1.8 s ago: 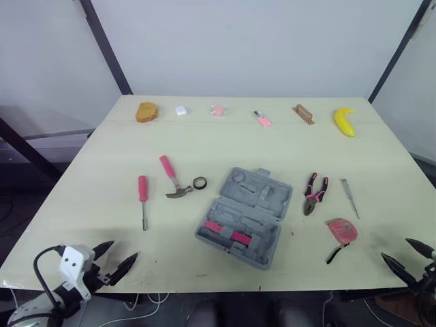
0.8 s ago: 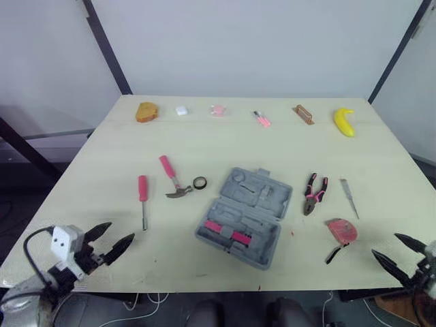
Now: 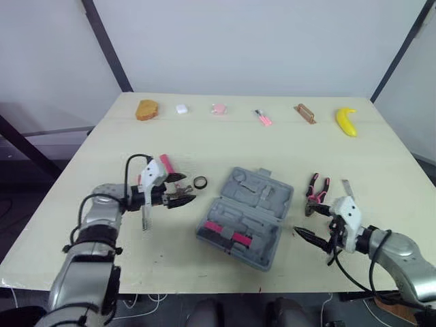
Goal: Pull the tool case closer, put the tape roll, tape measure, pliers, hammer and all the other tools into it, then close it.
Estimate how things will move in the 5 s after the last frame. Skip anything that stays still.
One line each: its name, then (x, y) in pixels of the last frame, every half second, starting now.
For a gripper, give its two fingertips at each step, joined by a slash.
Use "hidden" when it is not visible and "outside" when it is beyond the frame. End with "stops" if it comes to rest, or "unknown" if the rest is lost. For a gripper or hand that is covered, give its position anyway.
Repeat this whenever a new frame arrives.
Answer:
grey tool case: (245, 217) (245, 217) (245, 217) (245, 217) (245, 217) (248, 224) (251, 231) (255, 236) (258, 238) stops
left gripper: (187, 176)/(196, 196) (203, 184)/(208, 194) (216, 190)/(217, 192) (218, 192)/(219, 194) (220, 196)/(222, 198) (219, 206)/(221, 208) (220, 216)/(221, 218) (221, 223)/(223, 225) (223, 227)/(224, 229) stops
right gripper: (309, 206)/(294, 228) (292, 213)/(286, 223) (278, 218)/(279, 220) (277, 217)/(278, 219) (278, 218)/(279, 220) (281, 222)/(282, 224) (284, 226)/(285, 228) (286, 228)/(287, 230) stops

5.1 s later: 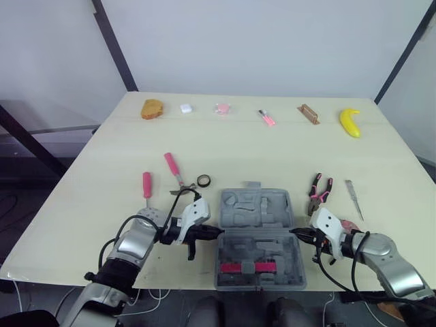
grey tool case: (260, 240) (257, 245) (257, 250) (256, 257) (258, 259) stops
left gripper: (223, 230)/(224, 232) (222, 233)/(223, 235) (221, 238)/(221, 240) (221, 243)/(222, 245) (221, 245)/(222, 247) (222, 247)/(223, 249) (219, 249)/(221, 251) (210, 246)/(212, 249) (178, 230)/(182, 234) (109, 231)/(130, 238) (123, 215)/(141, 228)
right gripper: (288, 230)/(290, 232) (289, 237)/(291, 239) (292, 243)/(294, 245) (290, 248)/(292, 250) (292, 251)/(294, 253) (293, 252)/(294, 254) (298, 252)/(299, 254) (313, 248)/(312, 251) (356, 241)/(354, 246) (422, 253)/(402, 263) (402, 238)/(383, 255)

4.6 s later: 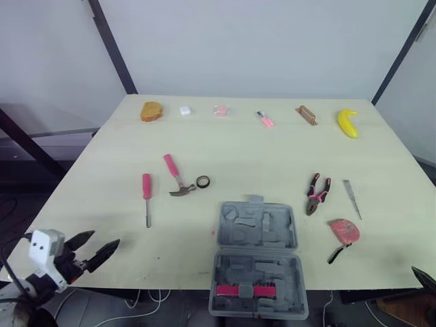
black tape roll: (204, 181) (204, 181) (204, 181) (204, 181) (204, 181) (205, 183) (215, 188) (229, 194) (230, 202) (231, 210) (232, 210)
left gripper: (95, 231)/(120, 239) (130, 211)/(147, 225) (166, 191)/(174, 211) (191, 185)/(196, 200) (202, 184)/(200, 200) (207, 185)/(203, 195) (216, 190)/(214, 195) (231, 198)/(229, 203) (233, 206)/(231, 211) (235, 214)/(233, 219) (235, 214)/(233, 219)
right gripper: (435, 255)/(411, 266) (394, 234)/(375, 252) (353, 213)/(339, 237) (337, 208)/(325, 234) (333, 201)/(322, 229) (330, 200)/(320, 231) (328, 202)/(320, 234) (329, 203)/(321, 234) (334, 205)/(326, 237) (339, 207)/(332, 240) (341, 211)/(334, 244)

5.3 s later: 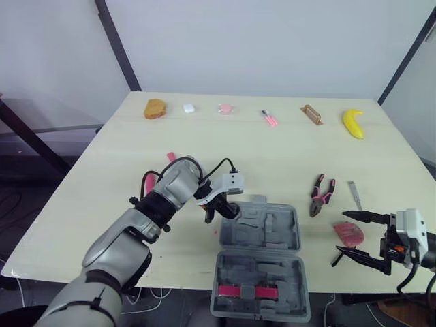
left gripper: (236, 213)/(233, 218) (236, 213)/(233, 221) (235, 211)/(233, 219) (234, 208)/(233, 214) (236, 206)/(236, 212) (242, 208)/(243, 216) (225, 195)/(227, 201) (155, 212)/(171, 220) (111, 232)/(134, 240) (139, 226)/(155, 244) (192, 214)/(196, 248)
right gripper: (342, 213)/(335, 246) (342, 213)/(335, 246) (341, 213)/(333, 244) (338, 211)/(329, 242) (335, 209)/(325, 239) (329, 205)/(318, 236) (344, 201)/(329, 226) (391, 221)/(369, 237) (414, 235)/(389, 248) (398, 237)/(374, 248) (372, 239)/(348, 248)

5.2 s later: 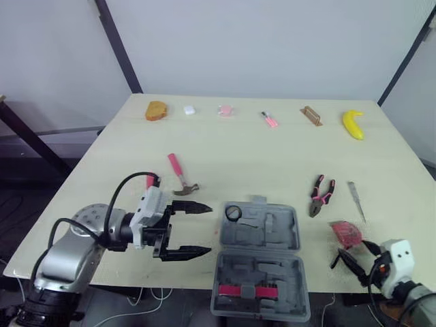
pink tape measure: (348, 234) (347, 233) (344, 235) (339, 245) (333, 255) (331, 257) (331, 256) (331, 255) (328, 244) (303, 213) (290, 210)
left gripper: (213, 210)/(212, 249) (219, 214)/(215, 257) (223, 217)/(216, 262) (222, 217)/(214, 262) (220, 217)/(212, 261) (221, 217)/(212, 262) (222, 217)/(211, 263) (222, 218)/(211, 265) (219, 216)/(211, 261) (214, 207)/(210, 248) (205, 203)/(206, 241)
right gripper: (362, 240)/(338, 249) (355, 243)/(342, 248) (348, 248)/(343, 252) (342, 259)/(333, 275) (337, 270)/(323, 299) (337, 260)/(325, 290) (339, 245)/(330, 273) (336, 245)/(328, 270) (331, 233)/(326, 258) (305, 201)/(303, 227) (292, 201)/(292, 222)

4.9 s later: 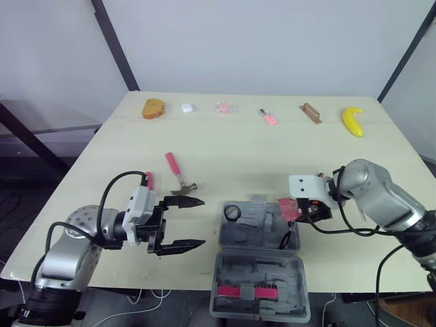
pink tape measure: (291, 209) (284, 214) (280, 217) (279, 217) stops
left gripper: (205, 202)/(206, 241) (204, 204)/(206, 242) (205, 204)/(206, 243) (207, 203)/(208, 243) (208, 204)/(208, 243) (207, 204)/(207, 243) (206, 205)/(207, 243) (202, 202)/(205, 238) (197, 197)/(202, 231) (172, 205)/(182, 233) (134, 220)/(150, 240)
right gripper: (293, 200)/(294, 221) (287, 205)/(287, 225) (282, 207)/(282, 229) (283, 205)/(284, 228) (286, 197)/(284, 218) (276, 197)/(273, 215) (276, 203)/(273, 218) (281, 206)/(276, 219) (286, 207)/(279, 220) (321, 217)/(309, 228) (377, 233)/(357, 242)

